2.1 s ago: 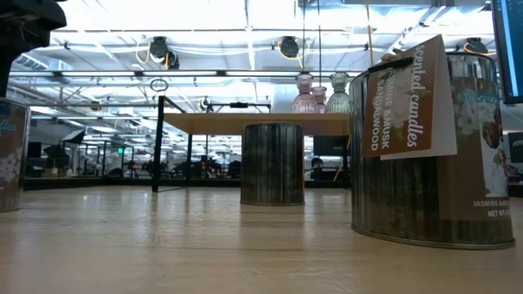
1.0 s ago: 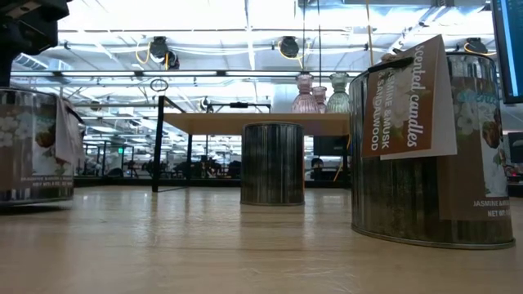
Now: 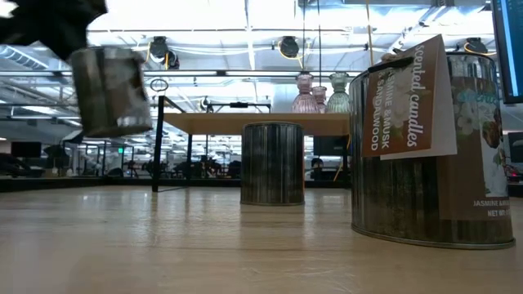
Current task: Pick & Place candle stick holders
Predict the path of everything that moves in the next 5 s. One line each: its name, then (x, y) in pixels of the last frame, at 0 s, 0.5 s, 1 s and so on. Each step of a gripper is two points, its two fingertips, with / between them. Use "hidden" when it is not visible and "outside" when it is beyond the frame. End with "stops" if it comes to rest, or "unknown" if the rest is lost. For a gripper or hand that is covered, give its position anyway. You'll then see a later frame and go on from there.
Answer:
ribbed metal candle tin with tag: (110, 92) (174, 60) (206, 69) (216, 97) (211, 99) (205, 102) (205, 102) (207, 102) stops
robot's left gripper: (86, 81)/(86, 81) (158, 46)/(158, 46) (191, 56)/(191, 56) (206, 88)/(206, 88) (199, 95)/(199, 95) (195, 95)/(195, 95) (194, 96)/(196, 95) (196, 95)/(198, 94) (199, 93)/(201, 93) (195, 72)/(196, 71) (216, 1)/outside

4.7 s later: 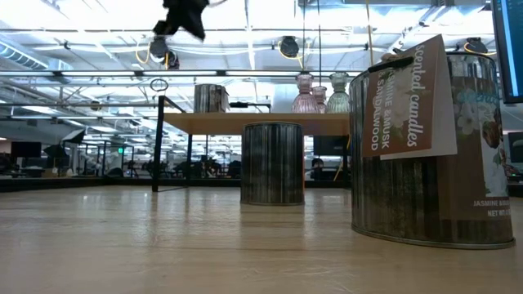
ribbed metal candle tin: (272, 164) (272, 164) (272, 164) (272, 164) (272, 164) (272, 163) (271, 160) (266, 128) (259, 88) (252, 47) (249, 78)
robot's left gripper: (203, 46)/(204, 44) (227, 0)/outside (244, 83)/(251, 74) (244, 121)/(254, 118) (245, 133)/(255, 129) (244, 141)/(254, 136) (256, 145)/(258, 145) (252, 126)/(252, 126) (239, 58)/(239, 58) (237, 39)/(237, 39) (237, 68)/(237, 68)

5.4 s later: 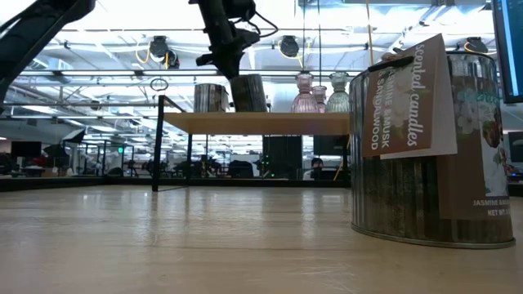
robot's left gripper: (237, 84)/(237, 84) (235, 87)/(235, 87) (236, 91)/(236, 91) (237, 95)/(237, 94) (240, 93)/(242, 93) (240, 75)/(241, 74) (250, 7)/(251, 5) outside (255, 31)/(258, 27) (208, 106)/(210, 104) (173, 112)/(174, 111)

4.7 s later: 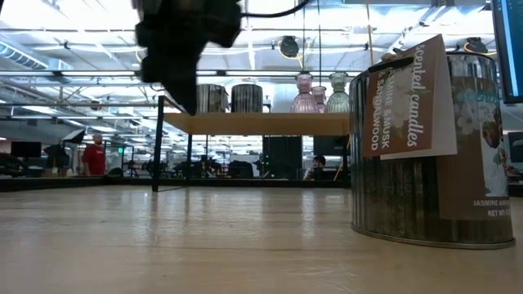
robot's left gripper: (201, 114)/(201, 114) (168, 109)/(168, 109) (160, 98)/(160, 98) (162, 88)/(162, 88) (169, 78)/(169, 78) (169, 79)/(170, 77) (169, 78)/(170, 76) (171, 79)/(172, 77) stops
robot's right gripper: outside outside outside outside outside outside outside outside outside/(431, 22) (405, 26)/(425, 57) (421, 62)/(449, 85)

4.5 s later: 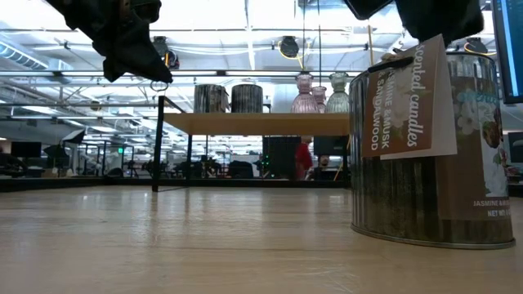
ribbed metal candle tin with tag: (430, 150) (429, 148) (428, 146) (427, 144) (417, 130) (383, 140) (351, 127) (321, 107) (291, 87) (257, 71) (226, 68)
robot's left gripper: (175, 80)/(175, 79) (174, 81)/(174, 80) (173, 81)/(173, 79) (171, 80)/(171, 79) (171, 80)/(171, 79) (172, 79)/(172, 78) (172, 79)/(172, 77) (188, 53)/(188, 51) outside outside outside
robot's right gripper: (405, 26)/(425, 57) (421, 62)/(449, 85) (445, 87)/(471, 106) (444, 119)/(453, 126) (439, 132)/(439, 133) (399, 113)/(399, 113) (377, 115)/(377, 115) (349, 91)/(349, 91) (315, 74)/(315, 74) (284, 62)/(284, 62) (253, 56)/(253, 56)

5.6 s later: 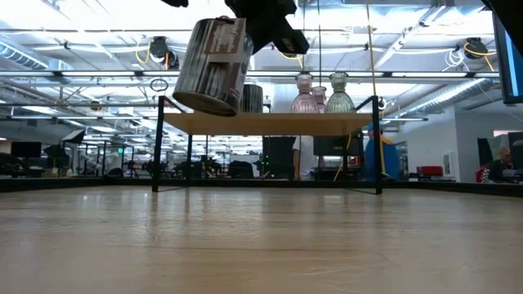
ribbed metal candle tin with tag: (212, 67) (214, 68) (216, 61) (218, 55) (229, 57) (236, 52) (235, 41) (239, 34) (244, 32) (252, 40) (259, 53)
robot's left gripper: (188, 6)/(186, 7) (191, 3)/(176, 7) outside/(182, 2) outside outside outside outside outside outside outside (235, 15)/(222, 29)
robot's right gripper: (244, 58)/(244, 58) (244, 59)/(244, 59) (245, 54)/(245, 54) (244, 48)/(244, 48) (244, 44)/(244, 44) (255, 52)/(255, 52) (251, 35)/(251, 35) (246, 30)/(246, 30) (253, 15)/(253, 15) (256, 23)/(256, 23) (269, 28)/(269, 28)

